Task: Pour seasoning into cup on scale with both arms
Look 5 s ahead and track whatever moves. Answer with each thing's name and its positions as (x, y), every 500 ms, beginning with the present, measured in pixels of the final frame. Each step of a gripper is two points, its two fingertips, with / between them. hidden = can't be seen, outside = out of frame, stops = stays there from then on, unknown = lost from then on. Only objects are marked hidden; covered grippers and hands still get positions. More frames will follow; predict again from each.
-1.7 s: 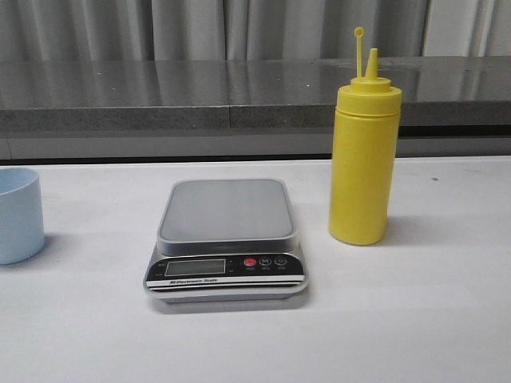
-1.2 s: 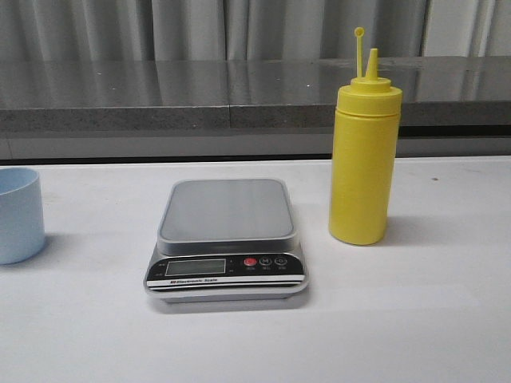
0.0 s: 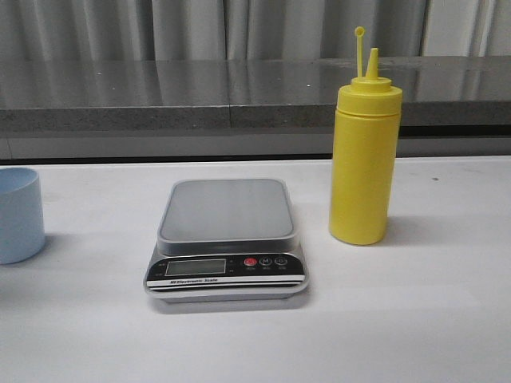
light blue cup: (10, 215) (10, 215) (12, 208) (42, 162) (129, 108) (182, 147) (213, 171) (214, 173) stops
robot's left gripper: outside outside outside outside (100, 78)/(102, 78) (193, 130)/(195, 130) (191, 143)/(193, 143) (193, 148)/(195, 148) (174, 150)/(215, 149) (143, 69)/(192, 64) outside

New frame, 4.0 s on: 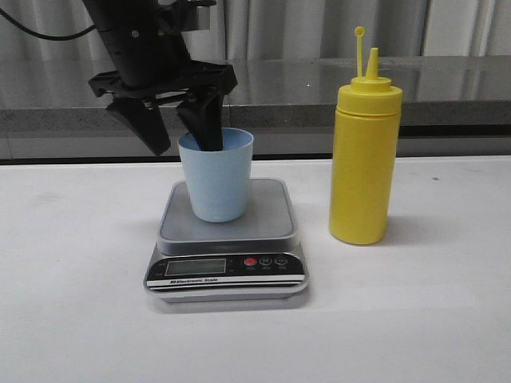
robot's left gripper: (174, 150)/(215, 149) (143, 69)/(192, 64) outside outside outside stops

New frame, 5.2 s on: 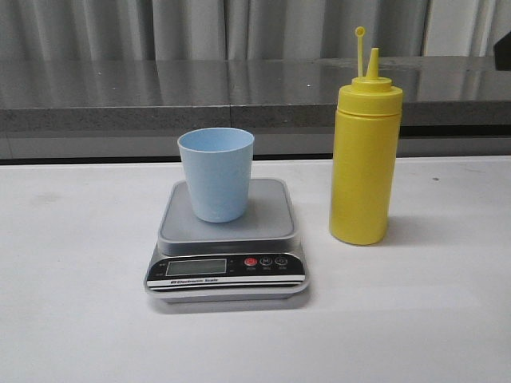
yellow squeeze bottle: (365, 157) (365, 157) (365, 157) (365, 157) (365, 157) (365, 157) (365, 157) (365, 149) (366, 121) (370, 117) (350, 95)
robot's right gripper: outside (447, 104)/(502, 90) (404, 147)/(451, 132) (392, 163)/(437, 149) (378, 140)/(422, 127) (366, 160)/(408, 147) (353, 166)/(393, 155) (352, 168)/(387, 157) (357, 138)/(392, 118) (368, 141)/(390, 104) (349, 115)/(355, 67)

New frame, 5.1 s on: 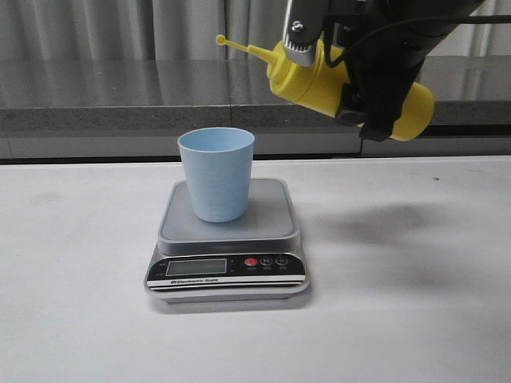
yellow squeeze bottle: (346, 90) (338, 87) (331, 83) (328, 79) (325, 64) (336, 35) (358, 11) (380, 35) (386, 81) (373, 121) (363, 156)
robot's right gripper: (351, 108)/(354, 59) (342, 118)/(329, 69) (340, 98)/(319, 50) (338, 93)/(318, 43) (318, 92)/(333, 41) (315, 42)/outside (332, 5)/outside (369, 35)/(407, 23) (374, 89)/(411, 77) (354, 150)/(387, 140) (352, 167)/(385, 155)

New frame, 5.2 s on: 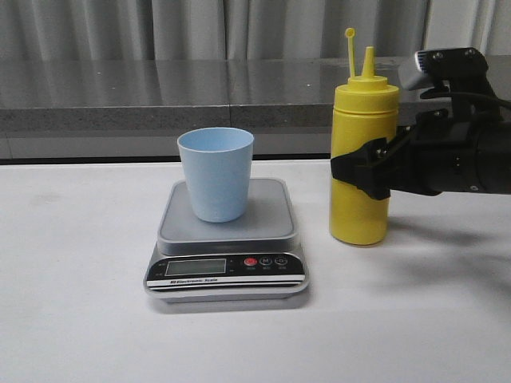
robot's right gripper: (352, 167)/(385, 155) (351, 168)/(386, 155) (361, 182)/(398, 169) (388, 170)/(430, 160) (467, 84)/outside outside outside stops

